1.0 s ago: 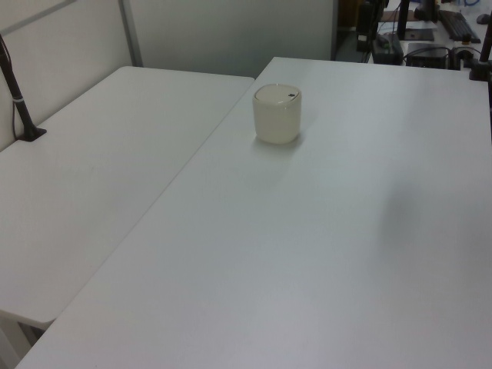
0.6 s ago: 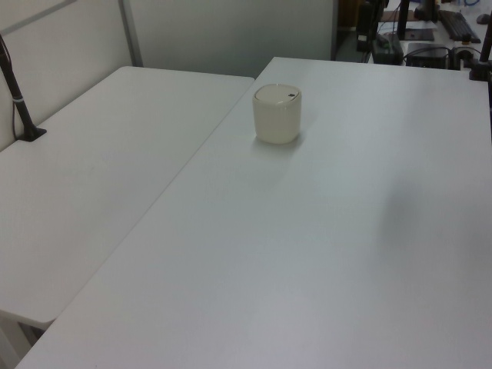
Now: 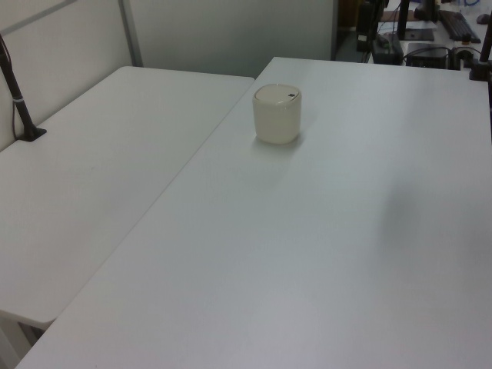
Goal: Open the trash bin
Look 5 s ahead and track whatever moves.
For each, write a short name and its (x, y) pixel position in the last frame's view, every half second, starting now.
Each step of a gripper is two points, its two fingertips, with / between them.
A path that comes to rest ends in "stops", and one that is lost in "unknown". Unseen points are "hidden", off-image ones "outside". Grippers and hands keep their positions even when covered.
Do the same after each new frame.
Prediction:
cream trash bin lid: (277, 94) (277, 94) (277, 94) (277, 94) (277, 94) (277, 94) (277, 94) (276, 94) (266, 76) stops
gripper: (370, 40)/(362, 51) (369, 38)/(361, 50) (340, 19)/(327, 30) (316, 30)/(300, 38) (298, 65)/(293, 68) (291, 82)/(291, 83) (291, 89)/(290, 89) (291, 92)/(290, 93) (288, 58)/(286, 58) (315, 35)/(301, 38) (346, 27)/(319, 34)

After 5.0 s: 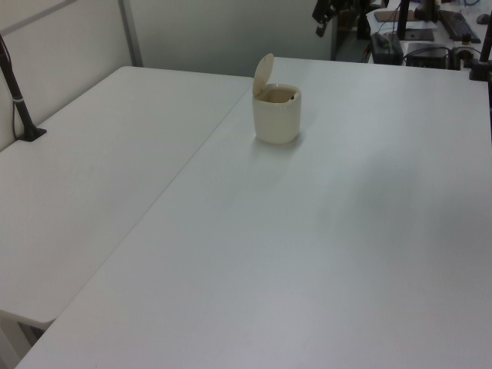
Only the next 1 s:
gripper: (346, 27)/(319, 34) (366, 31)/(346, 43) (366, 36)/(354, 51)

